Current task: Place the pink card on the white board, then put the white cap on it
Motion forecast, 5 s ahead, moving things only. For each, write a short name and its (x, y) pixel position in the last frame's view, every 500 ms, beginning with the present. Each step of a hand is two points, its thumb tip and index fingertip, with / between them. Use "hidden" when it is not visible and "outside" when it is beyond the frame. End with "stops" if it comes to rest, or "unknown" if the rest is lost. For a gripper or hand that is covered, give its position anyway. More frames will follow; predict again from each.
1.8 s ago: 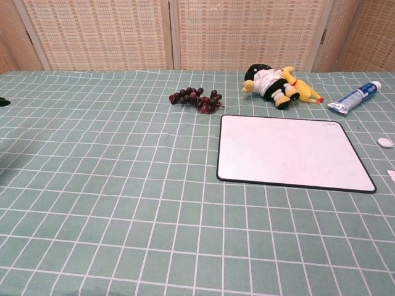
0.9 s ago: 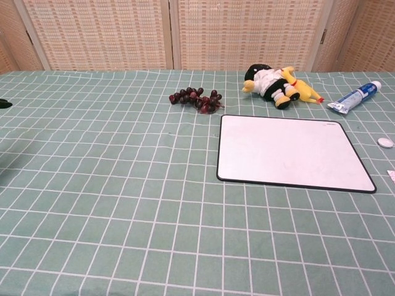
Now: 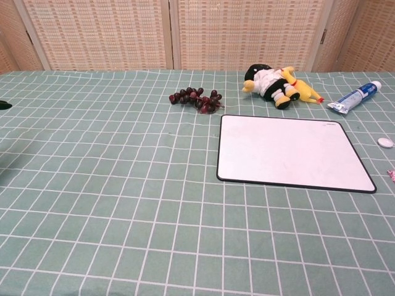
pink patterned card: (393, 176) (393, 176) (393, 176) (393, 176) (393, 176) (393, 176) (393, 176) (393, 176) (382, 152) (340, 129) (305, 130)
right robot hand: outside outside outside outside outside outside outside outside (391, 150)/(377, 123) (355, 142)/(343, 118) (318, 142)/(308, 120)

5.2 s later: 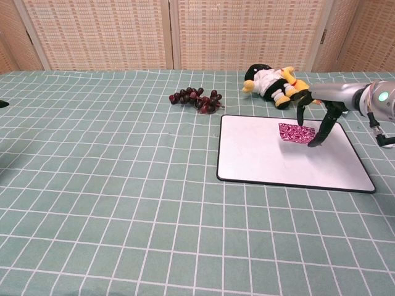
pink patterned card: (297, 134) (297, 144) stops
round white cap: (385, 142) (385, 142) (385, 142) (385, 142) (385, 142) (385, 142) (385, 142) (385, 142) (385, 142) (378, 141) (348, 135)
right robot hand: (310, 145)/(301, 125) (318, 141)/(301, 113) (380, 140)/(367, 111) (394, 145)/(389, 121) (394, 147)/(390, 129) (393, 146)/(385, 132) (389, 147)/(383, 134) (387, 148)/(381, 136) (386, 147)/(381, 136) (379, 145)/(375, 135) (350, 140)/(344, 129)

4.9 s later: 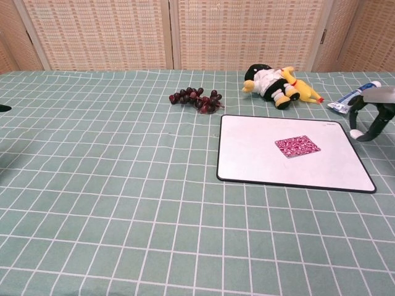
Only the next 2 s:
round white cap: (357, 134) (314, 138) (306, 142) (301, 144) (301, 144)
right robot hand: (359, 139)/(353, 128) (315, 142)/(310, 131) (308, 147)/(301, 135) (308, 150)/(296, 133) (318, 139)/(302, 116)

